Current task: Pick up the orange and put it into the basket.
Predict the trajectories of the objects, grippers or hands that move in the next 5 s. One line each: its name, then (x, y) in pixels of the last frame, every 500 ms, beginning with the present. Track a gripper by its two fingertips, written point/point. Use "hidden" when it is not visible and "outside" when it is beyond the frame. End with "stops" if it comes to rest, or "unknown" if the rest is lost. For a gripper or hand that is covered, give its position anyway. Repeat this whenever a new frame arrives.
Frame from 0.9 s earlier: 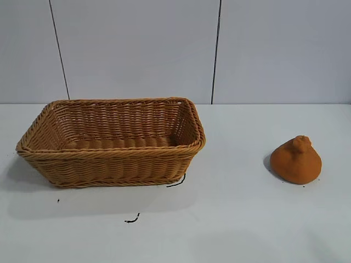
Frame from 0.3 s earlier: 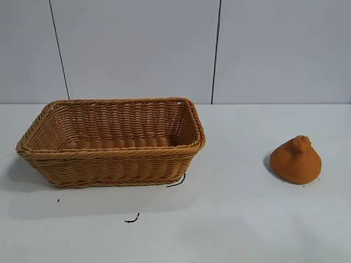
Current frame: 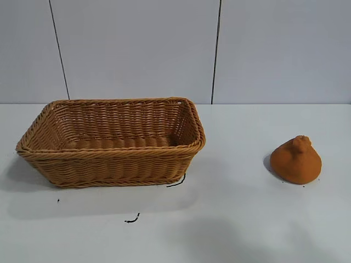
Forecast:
orange with knobbed top: (296, 161) (296, 161) (296, 161) (297, 157) (298, 151) (296, 104) (243, 70) (152, 68) (136, 102) (120, 137) (117, 144)
black robot gripper: outside (322, 95)/(350, 100) (280, 129)/(330, 133) (279, 150)/(320, 151) (287, 150)/(314, 144) (288, 106)/(310, 97) (236, 74)/(257, 64) (145, 71)/(166, 61) (125, 92)/(157, 85) (105, 114)/(149, 109) (171, 87)/(214, 85)

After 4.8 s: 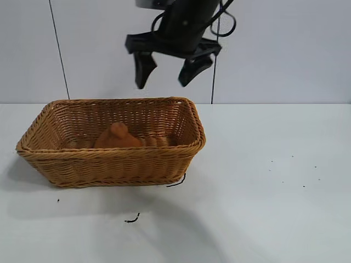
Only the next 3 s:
black robot gripper: (140, 89)/(183, 86) (237, 84)/(281, 84) (283, 94)/(331, 96) outside outside outside outside

